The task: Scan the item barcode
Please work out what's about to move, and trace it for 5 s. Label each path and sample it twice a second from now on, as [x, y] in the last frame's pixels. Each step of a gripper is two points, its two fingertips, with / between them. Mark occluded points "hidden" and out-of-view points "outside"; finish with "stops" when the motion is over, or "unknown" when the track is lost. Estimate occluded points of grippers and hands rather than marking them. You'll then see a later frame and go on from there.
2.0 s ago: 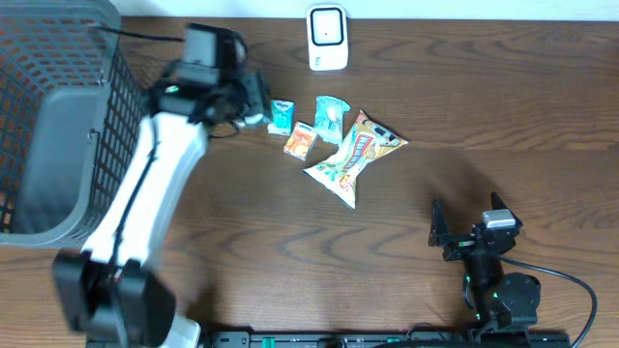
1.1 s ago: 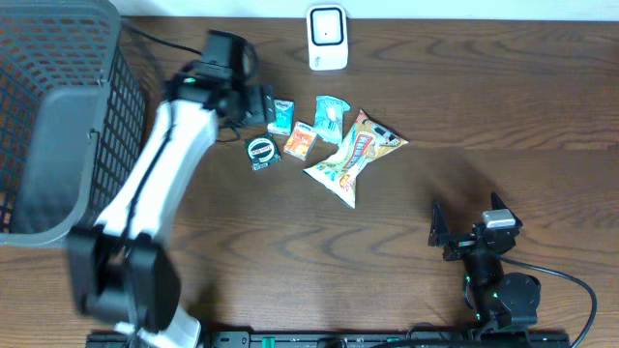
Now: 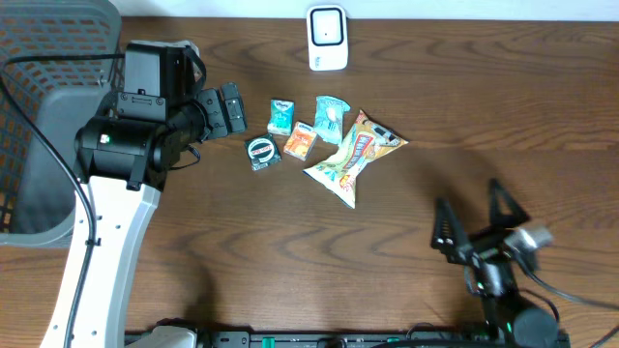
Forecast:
large yellow snack bag: [355, 158] [355, 158] [355, 158] [355, 158] [359, 142] [364, 125] [370, 108] [387, 104] [421, 111] [435, 133] [380, 165]
right gripper: [441, 198]/[494, 180] [478, 143]/[554, 123] [419, 122]/[468, 108] [377, 150]/[390, 143] [371, 142]/[377, 139] [369, 128]/[375, 128] [370, 115]/[374, 118] [387, 109]/[392, 113] [415, 114]/[419, 114] [420, 136]/[427, 130] [370, 159]/[384, 151]

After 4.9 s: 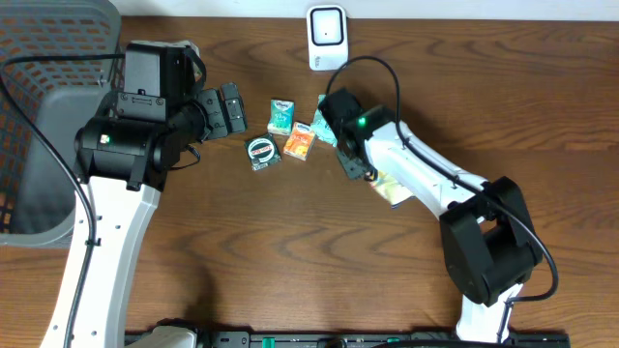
large yellow snack bag: [379, 164] [381, 165] [382, 166] [387, 167] [387, 167] [387, 167] [388, 168] [390, 168] [390, 168] [398, 176] [393, 175]
right gripper: [366, 174]/[377, 164] [384, 118]/[403, 114] [381, 158]/[403, 155] [384, 139]/[405, 136] [391, 145]/[411, 140] [392, 139]/[413, 134] [391, 137]/[411, 133] [383, 179]/[402, 175] [375, 126]/[397, 122] [366, 154]/[385, 151] [386, 178]/[406, 174]

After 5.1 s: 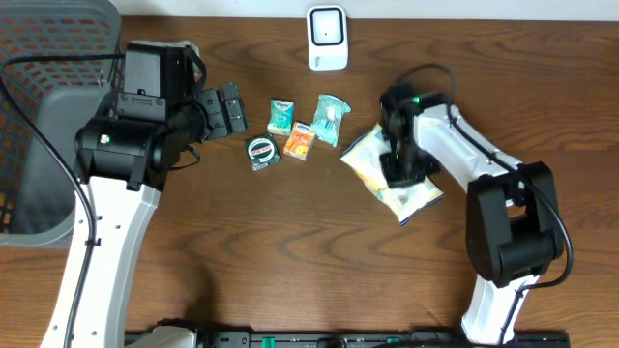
large yellow snack bag: [392, 175] [392, 175] [386, 170] [380, 164] [380, 165] [380, 167] [387, 166] [416, 158] [416, 152] [415, 129] [420, 123]
right gripper: [390, 183]/[410, 179] [382, 156]/[402, 152] [382, 133]/[402, 131] [385, 138]/[407, 136] [383, 160]/[405, 157] [371, 159]/[392, 156] [374, 151]/[393, 149] [422, 126]/[442, 130] [411, 152]/[430, 153] [415, 131]/[429, 132] [423, 126]/[435, 128]

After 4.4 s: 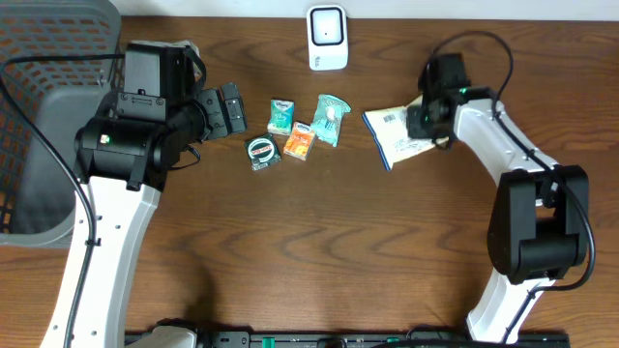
large yellow snack bag: [414, 130] [419, 124] [424, 118] [427, 114] [420, 116] [415, 119] [414, 121] [414, 121] [414, 121] [410, 120] [406, 89]
right gripper: [413, 132]/[427, 133] [421, 127]/[434, 129] [429, 122]/[441, 124] [431, 121]/[442, 123] [413, 139]/[426, 140] [408, 130]/[423, 131] [407, 100]/[424, 103] [413, 104]/[429, 109] [443, 88]/[456, 98] [411, 115]/[421, 120] [413, 87]/[418, 91]

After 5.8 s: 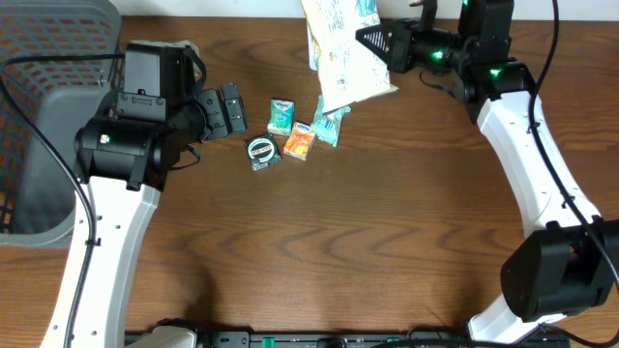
large yellow snack bag: [344, 44] [345, 53] [389, 70] [433, 87] [468, 108] [459, 123] [448, 126] [436, 128] [410, 122] [385, 116] [428, 135]
right gripper: [355, 35]/[361, 39] [356, 45]/[362, 48] [391, 65]/[397, 66] [426, 84]/[432, 84] [452, 106]/[461, 103] [403, 129]/[424, 109] [378, 137]/[401, 111] [411, 129]/[423, 123] [398, 121]/[407, 120] [385, 114]/[391, 117] [450, 118]/[458, 115]

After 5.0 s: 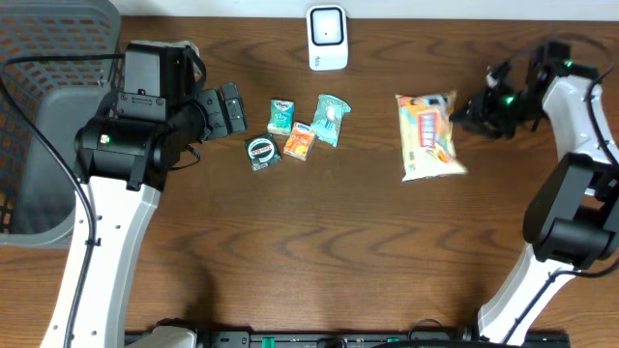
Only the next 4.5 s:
large yellow snack bag: [428, 135] [431, 136] [430, 133] [385, 82] [340, 31] [409, 45] [507, 75] [526, 81] stops
right gripper: [450, 118]/[458, 115] [410, 126]/[430, 125] [415, 137]/[427, 136] [375, 92]/[385, 90] [335, 46]/[342, 44] [383, 46]/[392, 50] [454, 58]/[465, 70] [373, 83]/[385, 94] [323, 107]/[335, 114] [333, 120]/[341, 123]

